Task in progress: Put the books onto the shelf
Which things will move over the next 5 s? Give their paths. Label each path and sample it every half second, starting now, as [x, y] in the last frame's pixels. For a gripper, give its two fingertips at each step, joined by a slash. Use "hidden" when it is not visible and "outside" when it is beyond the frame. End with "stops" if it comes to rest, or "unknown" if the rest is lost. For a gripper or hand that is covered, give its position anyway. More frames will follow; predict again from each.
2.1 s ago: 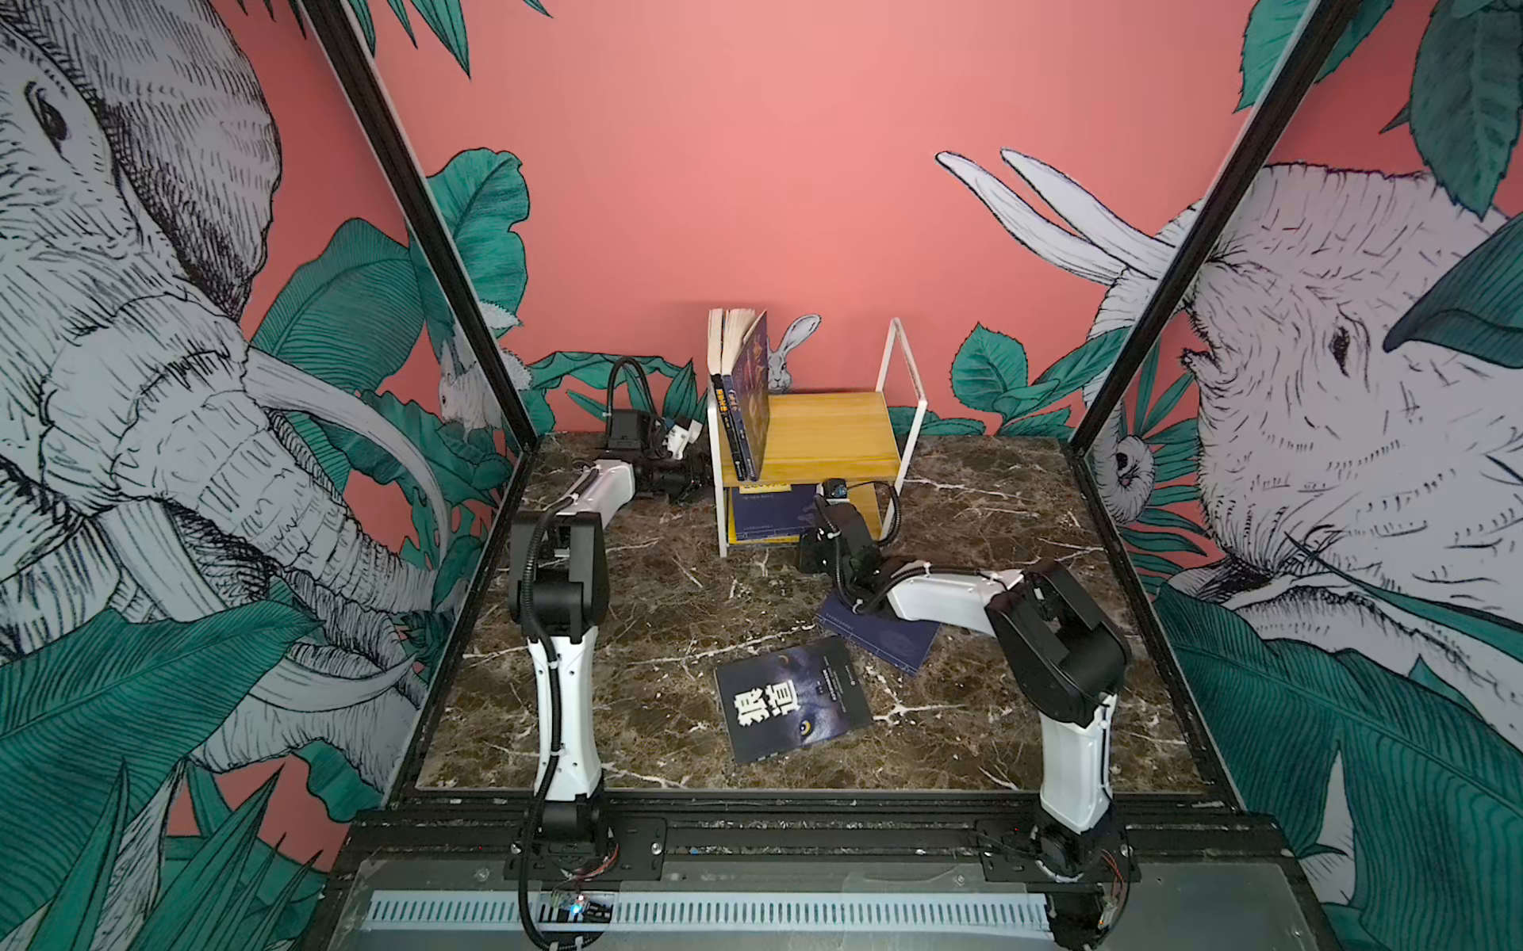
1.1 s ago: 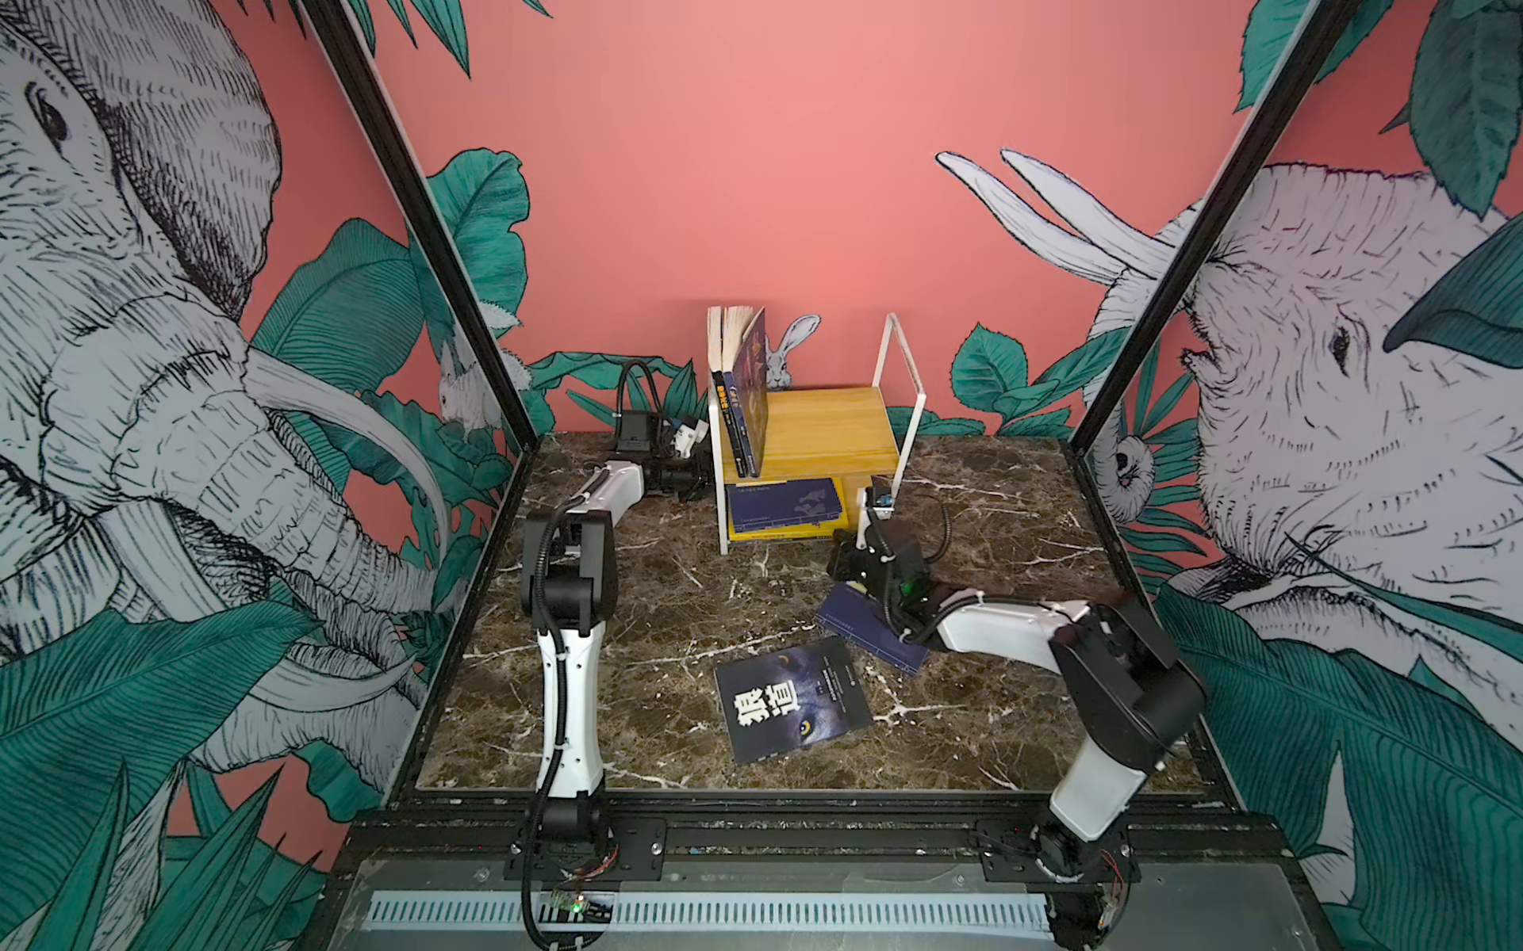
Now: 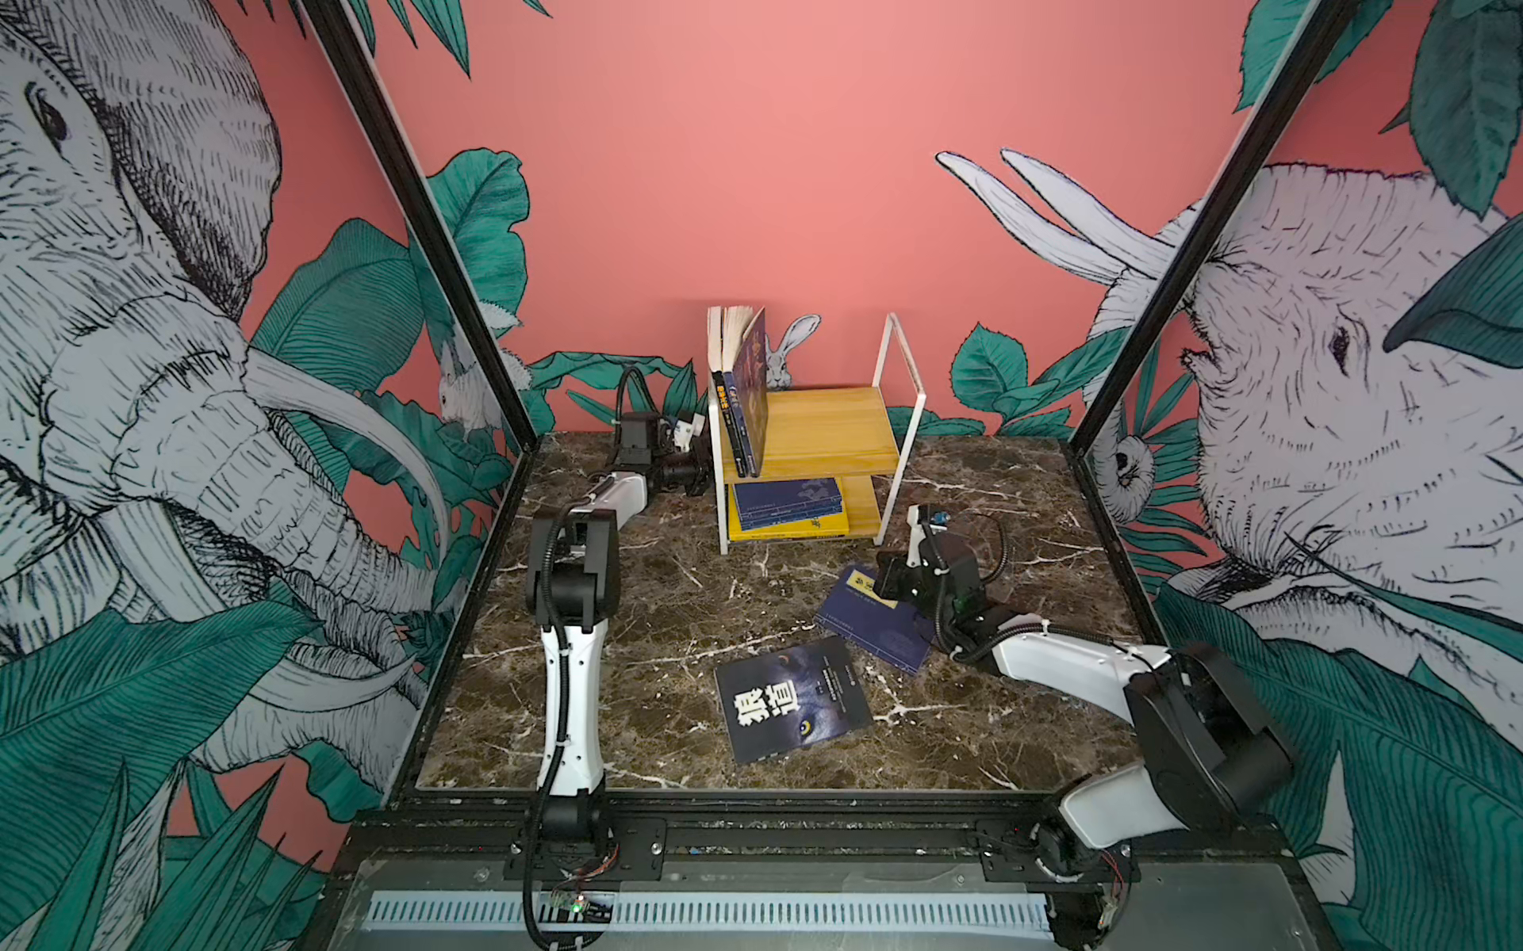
right gripper: [876, 563]/[888, 554] [840, 542]/[852, 533] [825, 518]/[837, 510] [881, 509]/[894, 500] [954, 503]/[968, 491] [920, 473]/[927, 461] [896, 466]/[899, 454] [878, 474]/[880, 462] [859, 481]/[860, 471] [839, 488]/[841, 479] [835, 495]/[838, 486]

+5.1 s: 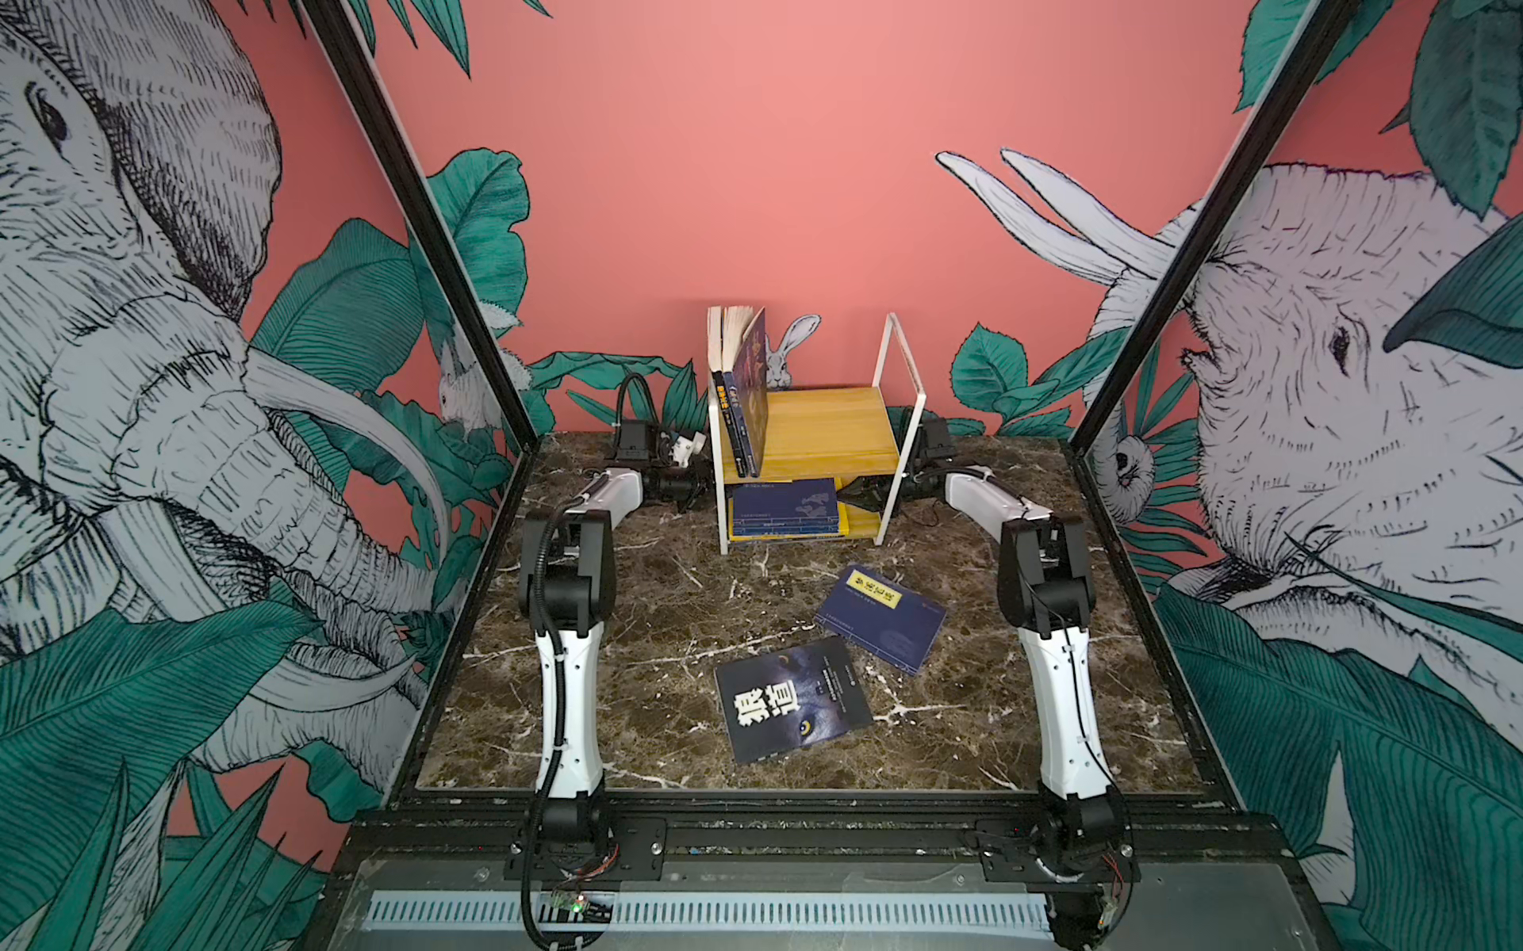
right gripper: [835, 497]/[838, 487] [847, 523]/[852, 514] [859, 550]/[867, 540] [864, 570]/[874, 560] [861, 575]/[871, 566] [860, 575]/[869, 566] [858, 563]/[869, 553] [851, 540]/[862, 530] [841, 523]/[853, 514] [834, 511]/[848, 502] [829, 505]/[843, 496]

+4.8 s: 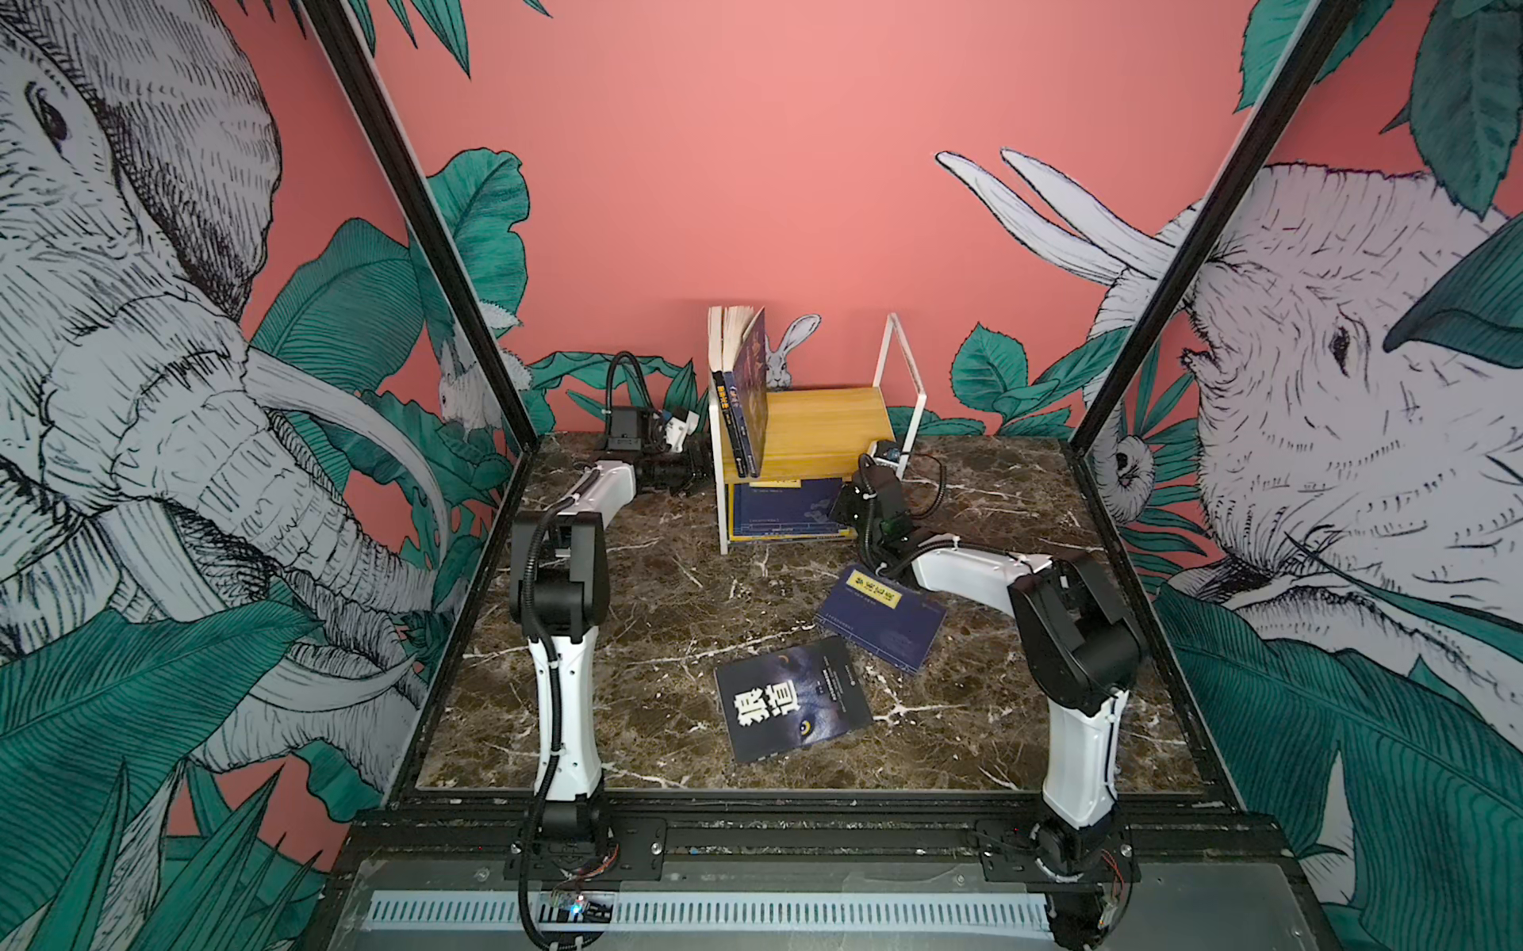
left gripper: [728, 483]/[728, 473] [729, 485]/[729, 475] [730, 487]/[730, 477] [731, 487]/[731, 478] [713, 497]/[714, 484] [701, 517]/[705, 501] [703, 557]/[714, 540] [695, 593]/[712, 574] [689, 600]/[706, 581] stops
right gripper: [830, 504]/[845, 495] [826, 507]/[841, 498] [822, 510]/[837, 501] [823, 521]/[838, 511] [874, 525]/[888, 516] [889, 494]/[902, 485] [843, 427]/[854, 418] [788, 384]/[797, 374] [789, 370]/[800, 361] [802, 355]/[813, 346] [833, 366]/[845, 356]

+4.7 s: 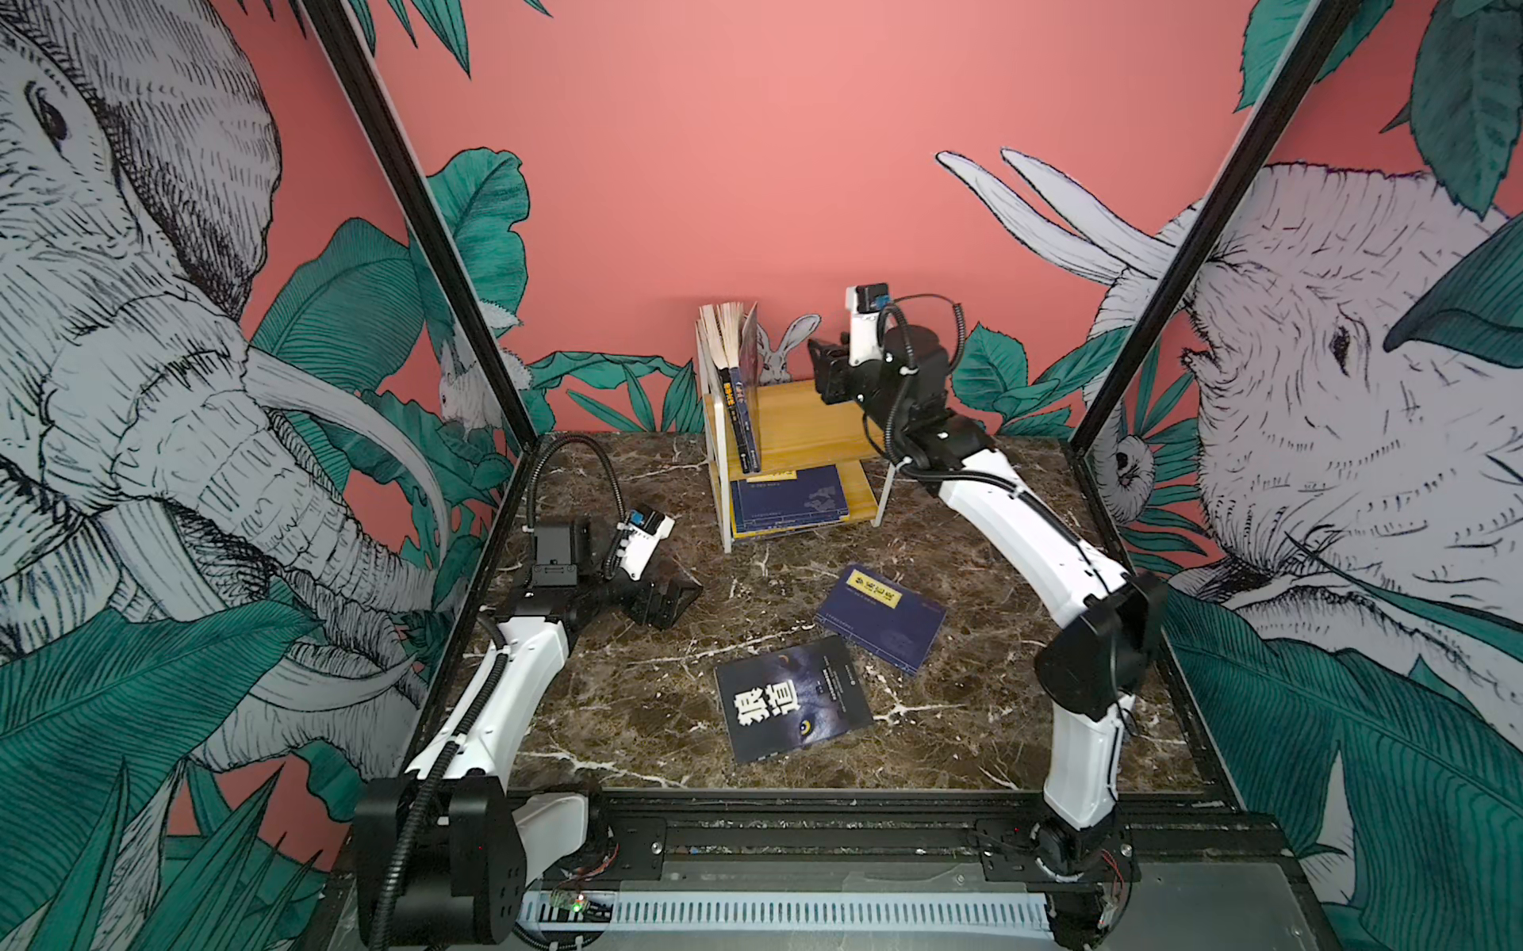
dark book with white characters: [792, 699] [792, 699] [792, 699] [792, 699] [792, 699] [792, 699] [792, 699] [792, 699] [792, 696] [788, 685] [782, 659]
left gripper: [683, 606]/[702, 587] [680, 606]/[698, 587] [678, 606]/[695, 587] [680, 605]/[698, 586] [681, 602]/[701, 583] [703, 643]/[723, 626] [717, 669]/[732, 654] [721, 680]/[735, 666] [721, 676]/[737, 663] [723, 663]/[740, 651] [735, 675]/[752, 661]
right gripper: [807, 349]/[819, 340] [850, 377]/[862, 366] [887, 404]/[898, 392] [893, 426]/[903, 414] [924, 460]/[935, 449] [911, 606]/[927, 592] [819, 719]/[833, 699] [773, 754]/[788, 728] [756, 758]/[770, 730] [738, 751]/[764, 725] [742, 739]/[782, 705]

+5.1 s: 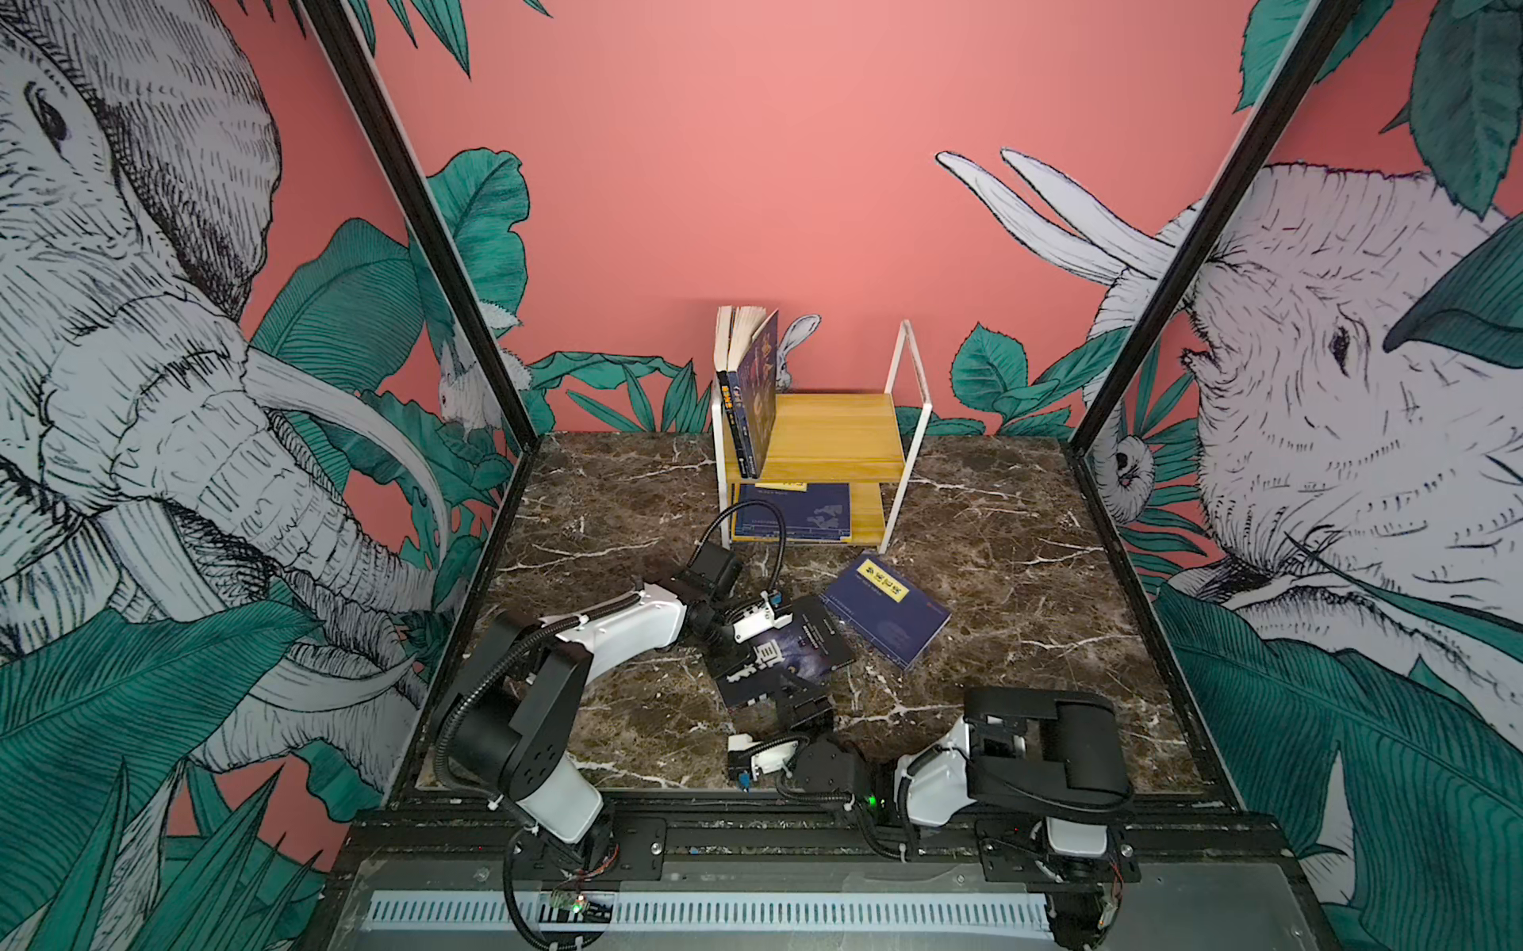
dark book with white characters: [781, 654] [781, 661] [776, 659] [777, 659] [781, 659] [776, 647] [778, 637] [776, 635] [776, 635] [782, 624] [813, 555]
left gripper: [738, 678]/[754, 663] [731, 687]/[750, 673] [707, 632]/[719, 618] [709, 640]/[719, 627] [714, 647]/[721, 637] [716, 630]/[726, 616] [721, 618]/[731, 606] [716, 611]/[726, 599] [716, 611]/[726, 599] [688, 590]/[701, 571] [668, 596]/[686, 568]
right gripper: [742, 737]/[785, 701] [733, 735]/[781, 711] [809, 656]/[826, 635] [812, 647]/[828, 626] [814, 640]/[830, 618] [809, 632]/[826, 611] [814, 663]/[830, 640] [764, 704]/[792, 682] [745, 699]/[778, 680] [761, 674]/[786, 656] [807, 602]/[826, 588]

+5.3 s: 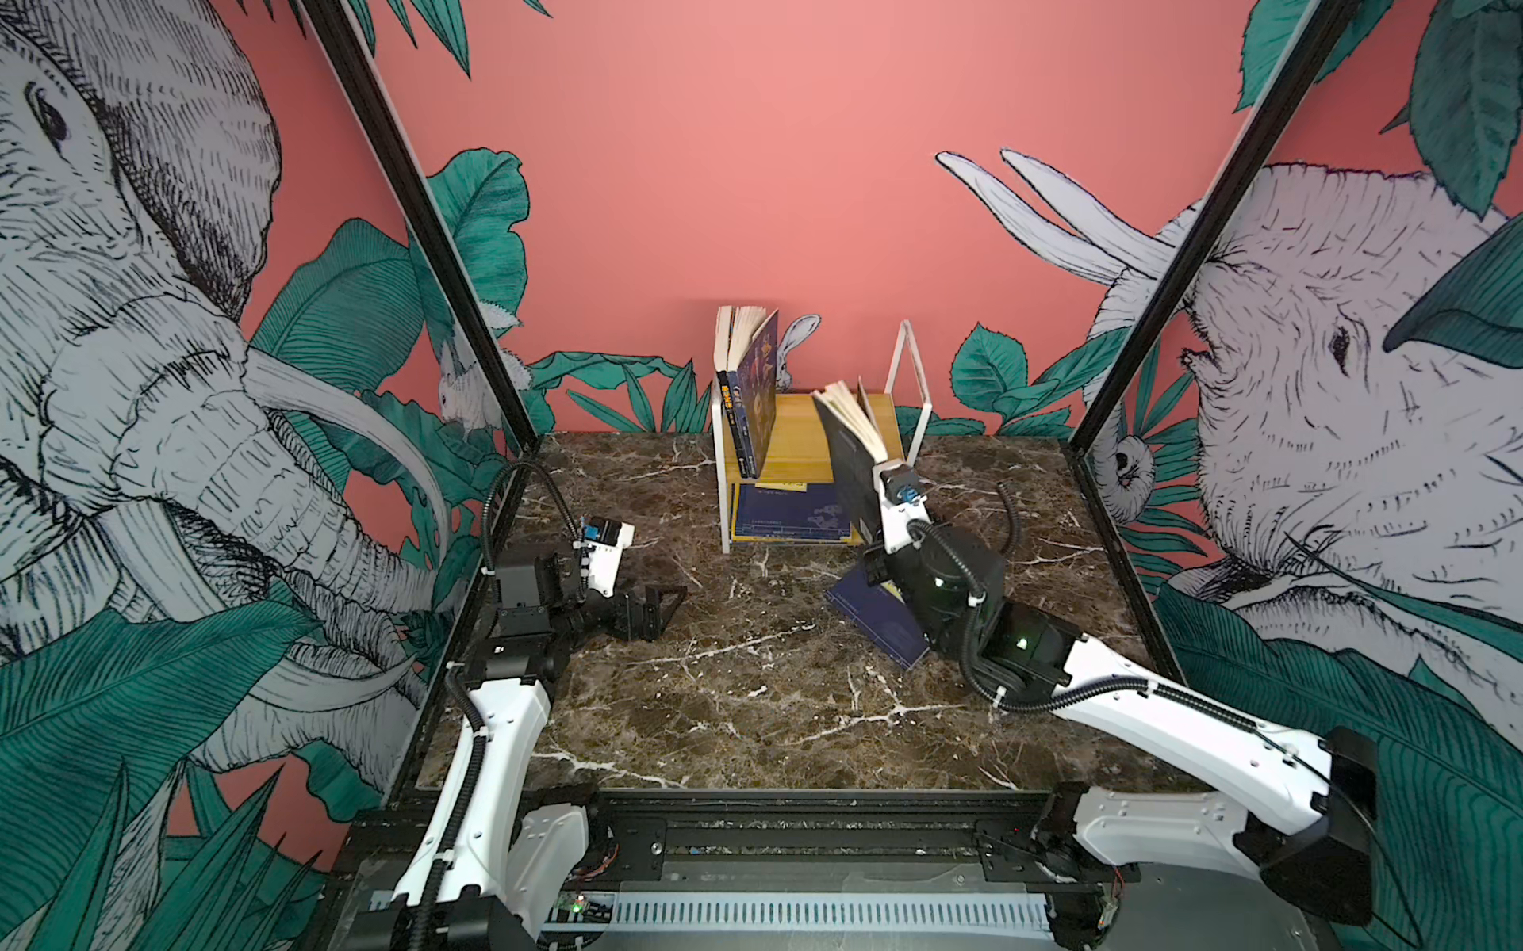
dark book with white characters: [854, 461] [826, 359] [771, 380] [769, 385] stops
right gripper: [861, 516]/[880, 506] [807, 430]/[828, 428] [759, 435]/[778, 433] [759, 437]/[778, 435] [746, 441]/[782, 437] [736, 446]/[771, 439] [729, 455]/[757, 445] [782, 456]/[798, 447] [761, 413]/[773, 405] [774, 407]/[786, 400] [802, 414]/[814, 407]

